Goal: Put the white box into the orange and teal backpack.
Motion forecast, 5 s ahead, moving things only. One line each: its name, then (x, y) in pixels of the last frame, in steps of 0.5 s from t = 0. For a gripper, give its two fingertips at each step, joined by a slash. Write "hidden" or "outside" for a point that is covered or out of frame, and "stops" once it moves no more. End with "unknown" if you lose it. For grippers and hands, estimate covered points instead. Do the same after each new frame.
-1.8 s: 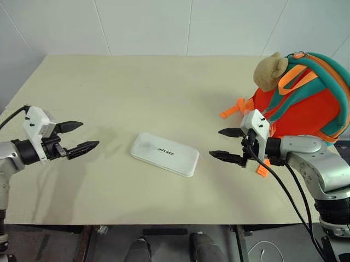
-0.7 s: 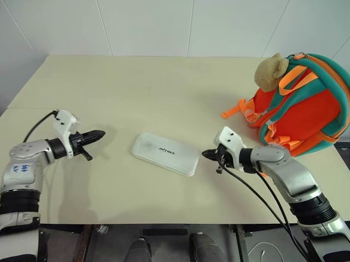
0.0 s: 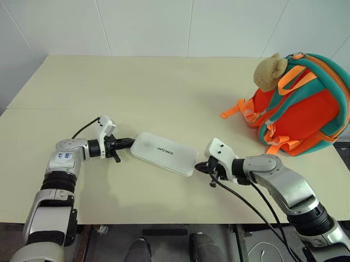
white box: (165, 154) (165, 158) (166, 163) (168, 169) (170, 174) (170, 174) (170, 174) (170, 174) (173, 173) (176, 171) (174, 165)
left gripper: (135, 140)/(136, 142) (133, 146)/(135, 148) (132, 154)/(133, 156) (131, 161)/(132, 163) (127, 163)/(128, 165) (118, 162)/(125, 166) (122, 168)/(130, 166) (135, 174)/(142, 164) (141, 174)/(149, 165) (144, 169)/(153, 164) (142, 162)/(150, 159)
right gripper: (195, 166)/(194, 167) (198, 166)/(197, 168) (202, 169)/(201, 171) (207, 172)/(205, 174) (213, 172)/(212, 174) (219, 157)/(216, 173) (220, 150)/(214, 172) (215, 150)/(209, 171) (214, 150)/(209, 172) (216, 150)/(211, 172) (236, 141)/(225, 159)

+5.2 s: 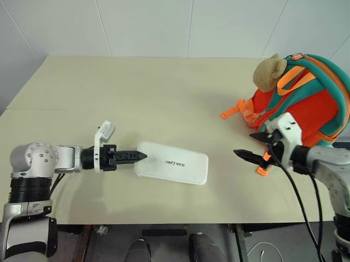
white box: (171, 163) (171, 143) (168, 124) (142, 105) (103, 88) (106, 90) (106, 93) (106, 96) (127, 108) (157, 112) hidden
orange and teal backpack: (302, 105) (302, 105) (299, 104) (281, 99) (209, 104) (196, 120) (199, 120) (201, 120) (203, 120) (202, 117) (203, 116)
tan plush bear charm: (270, 72) (270, 71) (269, 68) (246, 68) (167, 79) (157, 117) (163, 118) (168, 119) (171, 122) (168, 117) (166, 114)
left gripper: (140, 159)/(148, 156) (139, 144)/(146, 139) (136, 130)/(142, 123) (113, 114)/(118, 106) (78, 98)/(82, 91) (78, 99)/(82, 92) (70, 99)/(76, 98) (62, 99)/(70, 104) (82, 103)/(90, 112) (133, 100)/(137, 110) (165, 108)/(168, 119)
right gripper: (249, 135)/(233, 151) (252, 116)/(243, 124) (253, 98)/(252, 99) (231, 86)/(229, 87) (171, 94)/(168, 97) (178, 145)/(176, 147) (184, 146)/(182, 148) (190, 146)/(188, 149) (193, 147)/(191, 150) (192, 146)/(190, 148) (189, 145)/(187, 147)

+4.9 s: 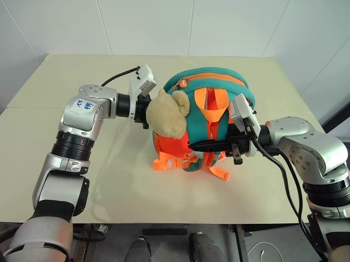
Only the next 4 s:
orange and teal backpack: (203, 116) (201, 117) (202, 117) (203, 117) (202, 119) (201, 121) stops
tan plush bear charm: (167, 114) (165, 117) (166, 117) (174, 111) (146, 105) (136, 110) (137, 120) (137, 131) (141, 134)
left gripper: (174, 108)/(176, 116) (130, 110)/(136, 132) (145, 108)/(153, 132) (166, 103)/(171, 115) (137, 98)/(142, 105) (128, 103)/(132, 110) (128, 113)/(134, 122) (128, 122)/(136, 134) (125, 123)/(135, 139)
right gripper: (189, 145)/(188, 147) (188, 144)/(186, 146) (188, 144)/(186, 146) (187, 144)/(185, 146) (185, 149)/(184, 151) (188, 150)/(185, 154) (197, 145)/(191, 159) (205, 141)/(197, 163) (211, 137)/(204, 167)

